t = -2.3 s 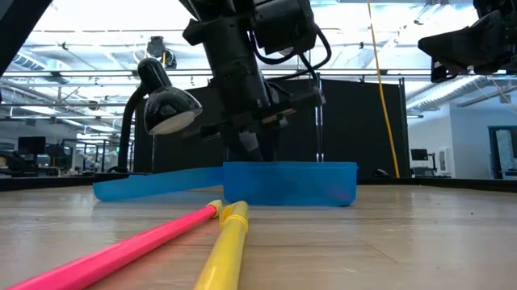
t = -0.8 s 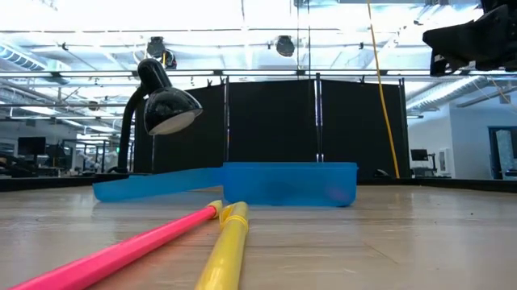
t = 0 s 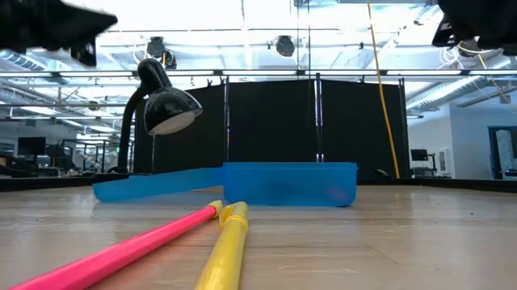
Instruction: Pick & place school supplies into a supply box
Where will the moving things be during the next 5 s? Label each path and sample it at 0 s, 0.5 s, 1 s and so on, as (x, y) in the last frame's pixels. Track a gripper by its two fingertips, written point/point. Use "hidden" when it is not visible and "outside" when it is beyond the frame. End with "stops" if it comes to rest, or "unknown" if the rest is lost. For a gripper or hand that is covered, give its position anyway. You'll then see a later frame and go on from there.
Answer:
yellow highlighter: (227, 246) (227, 246) (227, 246) (227, 246) (227, 246) (227, 246) (227, 246) (227, 246) (225, 246) (210, 246) (210, 246)
pink mechanical pencil: (118, 253) (118, 253) (118, 253) (118, 253) (118, 253) (118, 253) (118, 253) (118, 253) (117, 253) (107, 251) (107, 251)
robot's left gripper: (116, 11)/(116, 11) (115, 55)/(115, 55) (129, 53)/(129, 52) (132, 89)/(132, 88) (130, 93)/(129, 92) (132, 84)/(130, 83) (131, 84)/(130, 83) (131, 84)/(130, 83) (131, 85)/(130, 84) (131, 87)/(130, 86) (130, 92)/(129, 91)
robot's right gripper: (449, 6)/(449, 6) (420, 33)/(420, 33) (372, 21)/(372, 21) outside outside (178, 60)/(225, 95) (239, 135)/(291, 159) (237, 230)/(293, 251) (225, 208)/(268, 225) (223, 18)/(240, 48) (267, 78)/(267, 80)

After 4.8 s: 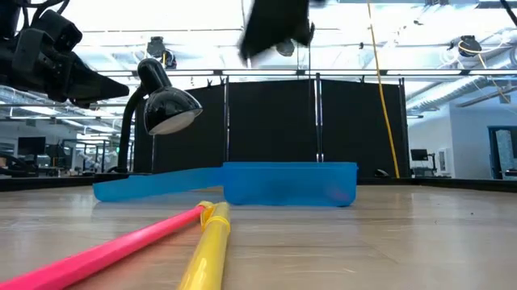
yellow highlighter: (210, 246) (210, 246) (210, 246) (210, 246) (215, 246) (235, 251) (259, 251) (269, 251) (269, 248) (311, 243) (366, 250)
robot's right gripper: (238, 28)/(242, 40) (266, 101)/(265, 101) (236, 77)/(236, 77) (142, 112)/(142, 112) (129, 274)/(129, 274) outside outside (215, 250)/(215, 250) (173, 204)/(173, 204) (252, 263)/(252, 263) (311, 286)/(311, 286)

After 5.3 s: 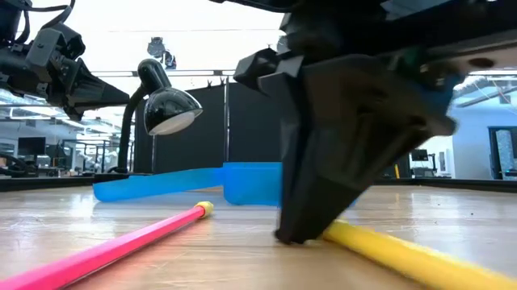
yellow highlighter: (400, 255) (394, 233) (400, 232) (397, 233) (396, 234) (396, 234) (398, 232) (398, 229) (390, 229) (381, 230) (374, 230)
robot's right gripper: outside outside (344, 230)/(344, 230) outside outside (299, 116)/(362, 163) (385, 224)/(417, 229) outside outside (507, 235)/(471, 208) outside/(486, 129)

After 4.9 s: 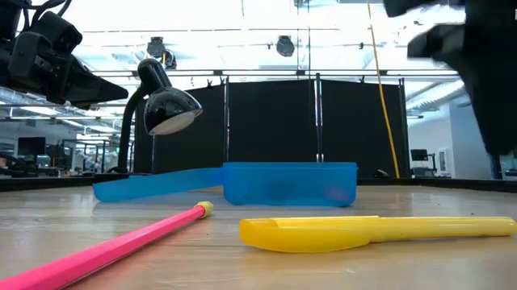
yellow highlighter: (374, 230) (374, 230) (374, 230) (374, 229) (374, 226) (376, 204) (356, 113) (303, 56) (284, 36) (279, 49) (273, 98)
robot's right gripper: outside/(512, 158) (375, 116)/(354, 124) (403, 153)/(360, 161) (445, 239)/(393, 225) (452, 288)/(422, 272) (432, 253)/(427, 252) (376, 115)/(374, 118) (295, 41)/(296, 44) (283, 33)/(284, 36) (270, 31)/(271, 34) (273, 94)/(275, 96)

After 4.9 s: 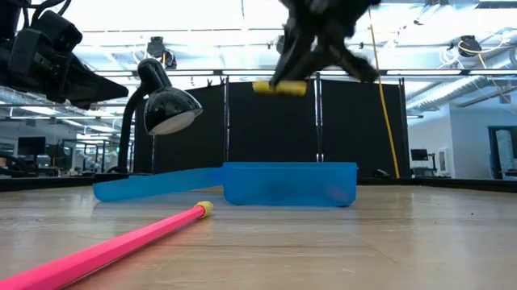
yellow highlighter: (279, 87) (264, 135) hidden hidden hidden hidden hidden hidden hidden hidden hidden
robot's left gripper: (129, 93)/(128, 92) (128, 98)/(127, 97) (128, 97)/(127, 96) (129, 93)/(128, 92) (129, 93)/(128, 91) (129, 93)/(128, 91) (128, 93)/(127, 92) (127, 94)/(125, 93) (130, 86)/(128, 84) (124, 62)/(122, 59) (141, 32)/(141, 32)
robot's right gripper: (275, 76)/(277, 78) (263, 131)/(264, 133) (262, 158)/(264, 160) (275, 170)/(277, 172) (274, 171)/(282, 176) (242, 142)/(249, 149) outside (351, 32)/(351, 32) (391, 75)/(391, 75) (396, 82)/(396, 82) (392, 88)/(392, 88)

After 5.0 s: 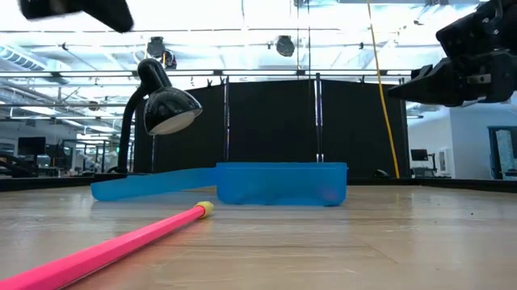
pink mechanical pencil: (107, 251) (107, 251) (107, 251) (107, 251) (105, 240) (105, 238) (102, 230) (239, 55) (250, 92) (252, 155) (246, 172)
robot's left gripper: (141, 32)/(141, 32) (169, 21)/(180, 12) (204, 166)/(252, 160) (207, 191)/(248, 190) (195, 223)/(236, 226) (187, 231)/(218, 237) (201, 244)/(206, 245) (293, 70)/(297, 68) (276, 81)/(278, 81) (272, 146)/(274, 145) (263, 162)/(265, 162)

